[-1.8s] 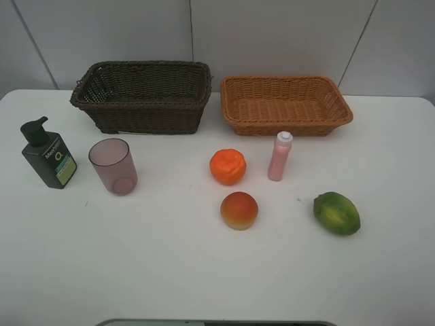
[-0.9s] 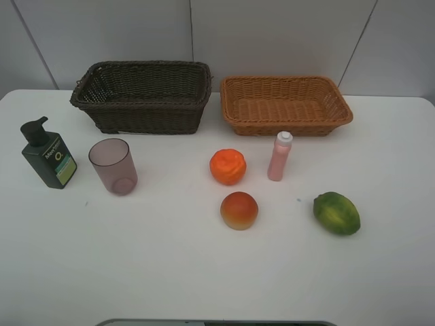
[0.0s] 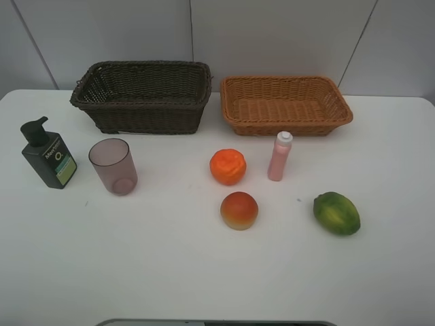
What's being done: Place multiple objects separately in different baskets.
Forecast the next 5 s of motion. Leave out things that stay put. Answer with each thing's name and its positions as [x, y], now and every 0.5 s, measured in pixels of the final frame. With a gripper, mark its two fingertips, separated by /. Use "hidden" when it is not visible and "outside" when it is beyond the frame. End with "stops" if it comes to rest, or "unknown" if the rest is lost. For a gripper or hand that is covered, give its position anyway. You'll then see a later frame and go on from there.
black robot gripper: outside outside outside outside outside [368, 149]/[427, 148] [342, 190]/[391, 179] [327, 198]/[363, 177] [323, 217]/[357, 192] [320, 231]/[352, 203] [316, 231]/[351, 201]

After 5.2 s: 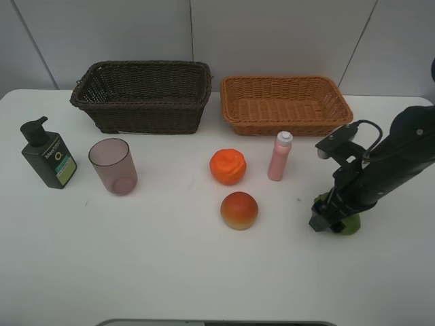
green mango: [336, 213] [336, 213] [336, 213] [336, 213] [336, 213] [338, 202] [340, 185] [338, 128] [310, 89] [295, 82] [288, 90]
black robot gripper: [315, 230]/[351, 200] [315, 231]/[351, 201] [313, 233]/[349, 203] [315, 231]/[347, 202] [316, 229]/[347, 201] [316, 217]/[349, 190] [316, 200]/[353, 175] [313, 141]/[355, 120] [289, 97]/[326, 83] [280, 87]/[316, 78] [277, 95]/[315, 89]

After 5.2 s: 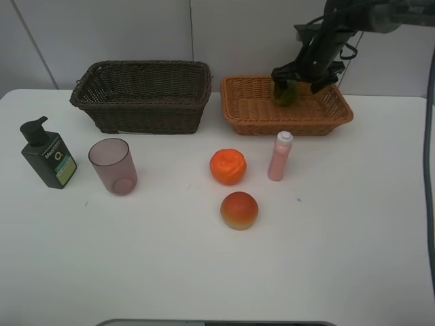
green mango: [285, 93] [287, 99] [280, 98] [287, 103] stops
black robot gripper: [277, 97]/[315, 92] [259, 86]/[300, 76] [228, 98]/[267, 80] [216, 162]/[238, 135] [218, 186]/[233, 152] [225, 182]/[238, 148] [224, 184]/[237, 150] [224, 185]/[235, 152] stops

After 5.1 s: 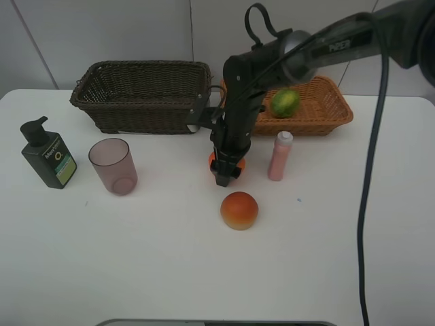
orange tangerine: [227, 163] [227, 126] [262, 73] [261, 84] [260, 94] [261, 95] [264, 99] stops
black robot gripper: [222, 185]/[232, 152] [212, 147]/[239, 118] [240, 86]/[281, 70] [241, 95]/[281, 82] [242, 102]/[280, 93] [242, 98]/[279, 90] [242, 88]/[279, 85] [264, 92]/[311, 91] [265, 114]/[319, 118] [255, 133]/[308, 139] [255, 150]/[304, 154]

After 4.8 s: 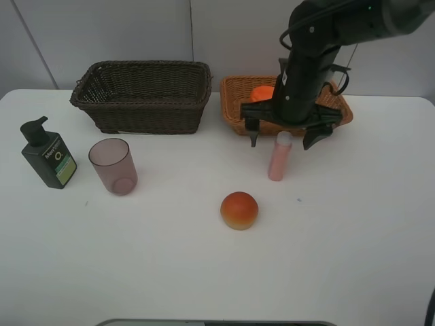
pink bottle with white cap: [279, 156] [279, 156] [280, 157] [283, 150] [266, 124] [214, 80] [182, 61] [173, 74] [172, 91] stops
black robot gripper: [254, 146]/[305, 149] [256, 155]/[303, 158] [267, 157]/[294, 159] [274, 151]/[294, 151] [255, 126]/[276, 123] [204, 81]/[225, 74] [174, 60]/[194, 53] [165, 73]/[184, 67] [163, 87]/[186, 80] [159, 86]/[194, 78] [166, 85]/[205, 70]

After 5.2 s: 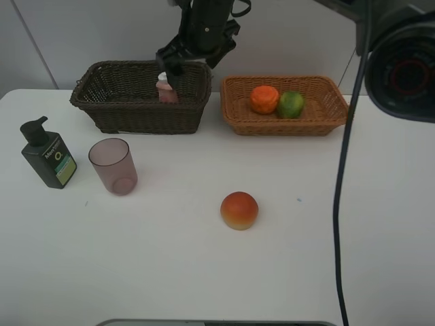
red-yellow peach: [239, 211] [239, 211] [239, 211] [239, 211] [239, 211] [239, 210] [239, 209] [238, 208] [237, 207] [235, 187] [234, 170]
black robot gripper: [174, 87]/[211, 67] [207, 112]/[244, 86] [244, 185]/[272, 158] [245, 206]/[262, 174] [245, 227]/[253, 189] [244, 233]/[248, 195] [243, 230]/[247, 195] [241, 227]/[245, 194] [240, 226]/[244, 193] [236, 207]/[246, 174] [233, 191]/[248, 158]

